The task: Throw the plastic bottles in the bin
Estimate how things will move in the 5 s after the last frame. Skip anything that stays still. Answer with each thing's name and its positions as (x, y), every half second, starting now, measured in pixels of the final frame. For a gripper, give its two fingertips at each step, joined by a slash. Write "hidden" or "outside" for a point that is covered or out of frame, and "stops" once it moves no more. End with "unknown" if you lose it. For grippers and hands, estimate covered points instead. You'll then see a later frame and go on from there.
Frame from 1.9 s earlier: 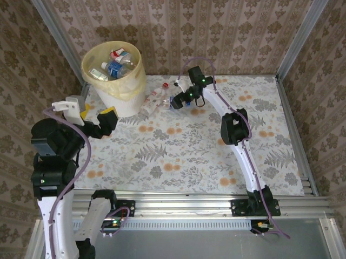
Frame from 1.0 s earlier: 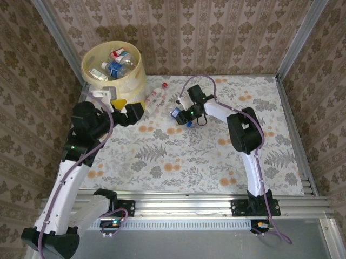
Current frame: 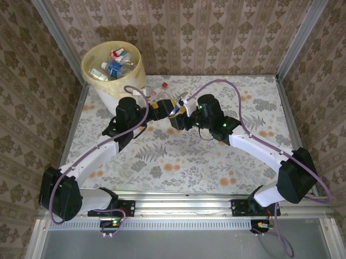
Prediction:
clear bottle with blue label: (167, 104) (154, 103) (118, 82) (69, 49) (106, 62) (121, 67) (121, 67) (121, 67) (121, 67) (118, 67) (115, 67)
clear bottle with red cap: (154, 99) (154, 99) (154, 99) (154, 99) (154, 99) (154, 99) (154, 99) (154, 99) (153, 100) (149, 100) (145, 102)
robot's left gripper: (163, 104)/(174, 102) (161, 102)/(167, 102) (82, 63)/(96, 63) (64, 43)/(80, 44) (81, 48)/(104, 49) (58, 45)/(86, 44) (67, 66)/(95, 69) (81, 86)/(106, 90) (81, 91)/(105, 94) (80, 93)/(105, 95) (84, 97)/(108, 98)
robot's right gripper: (170, 118)/(177, 112) (169, 124)/(181, 112) (175, 120)/(190, 106) (176, 120)/(192, 106) (177, 122)/(192, 108) (173, 116)/(189, 105) (168, 101)/(183, 102) (163, 104)/(173, 111) (156, 96)/(162, 103) (153, 96)/(157, 101) (151, 102)/(153, 104)

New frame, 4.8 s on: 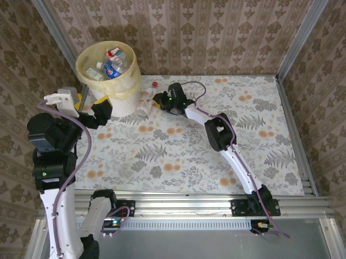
clear bottle with red cap: (146, 100) (145, 104) (152, 99) (161, 93) (152, 94) (144, 95) (122, 87) (76, 55) (79, 49) (94, 52) (97, 55)
robot's left gripper: (82, 95)/(106, 97) (91, 102)/(113, 102) (106, 105)/(125, 106) (131, 107)/(147, 110) (145, 100)/(156, 101) (156, 99)/(159, 99) (116, 78)/(119, 78) (55, 43)/(60, 43) (64, 38)/(69, 38) (70, 32)/(95, 35) (34, 35)/(70, 36)
robot's right gripper: (153, 99)/(155, 102) (151, 105)/(152, 106) (156, 108)/(156, 108) (169, 96)/(169, 97) (170, 106)/(170, 106) (168, 111)/(168, 111) (169, 113)/(176, 112) (175, 113)/(185, 110) (178, 112)/(188, 110) (180, 118)/(190, 116) (181, 118)/(192, 116)

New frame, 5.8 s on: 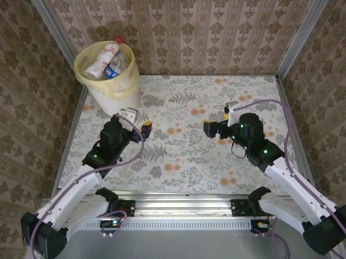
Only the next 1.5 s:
robot's left gripper: (126, 114)/(147, 121) (97, 127)/(117, 124) (104, 126)/(123, 126) (102, 121)/(121, 120)
robot's right gripper: (206, 121)/(224, 115) (236, 123)/(257, 124) (231, 124)/(250, 123) (234, 119)/(253, 120)

